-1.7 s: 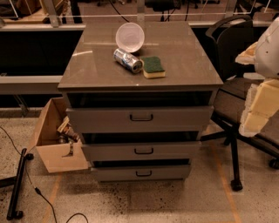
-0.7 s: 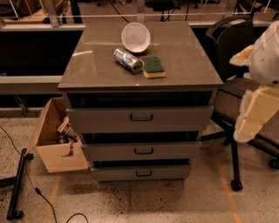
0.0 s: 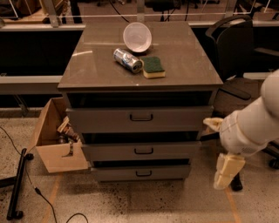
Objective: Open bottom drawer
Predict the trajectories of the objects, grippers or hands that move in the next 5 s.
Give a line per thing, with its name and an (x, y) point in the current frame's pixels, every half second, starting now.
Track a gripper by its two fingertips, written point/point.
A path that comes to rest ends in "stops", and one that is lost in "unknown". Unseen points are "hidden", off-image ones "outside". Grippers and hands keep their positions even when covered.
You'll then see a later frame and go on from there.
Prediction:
white bowl: (137, 37) (134, 37) (132, 37) (131, 37) (133, 37) (137, 37) (137, 37) (135, 37) (132, 37) (132, 37) (134, 37)
robot gripper: (204, 121)/(218, 187) (195, 131)/(205, 190) (190, 136)/(197, 190) (186, 140)/(190, 190) (181, 146)/(181, 190) (175, 154)/(177, 195) (173, 159)/(175, 199) (173, 167)/(175, 205) (170, 175)/(173, 211) (168, 175)/(172, 210) (169, 169)/(171, 205)

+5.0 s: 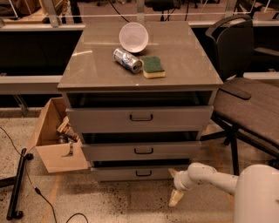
grey drawer with black handle: (141, 171) (141, 171) (141, 171) (141, 171) (141, 171) (141, 173) (142, 177) stops
robot gripper: (169, 169)/(171, 205) (168, 167)/(170, 202) (167, 165)/(169, 199) (165, 162)/(168, 195) (165, 163)/(166, 191) (164, 167)/(165, 187) (164, 175)/(165, 187) (165, 179)/(166, 187) (165, 176)/(165, 184) (164, 174)/(165, 181) (165, 173)/(165, 175)

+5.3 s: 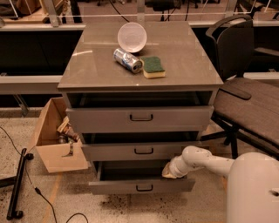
grey drawer with black handle: (142, 178) (142, 178) (142, 178) (142, 178) (142, 178) (142, 179) (142, 181) (142, 182) (142, 185) (142, 186) (143, 188)
robot gripper: (163, 174)/(163, 176) (161, 175)/(161, 177) (161, 175)/(161, 177) (162, 175)/(162, 177) (161, 176)/(162, 178) (161, 178)/(162, 181) (162, 183)/(162, 185) (162, 185)/(162, 187) (162, 189)/(162, 192) (163, 192)/(164, 194) (169, 199)/(169, 201)

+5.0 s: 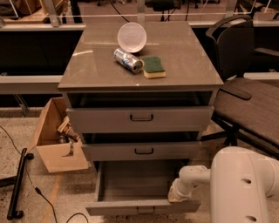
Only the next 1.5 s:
robot gripper: (169, 199)/(169, 201) (166, 196)/(167, 198) (166, 193)/(167, 195) (167, 191)/(167, 193)

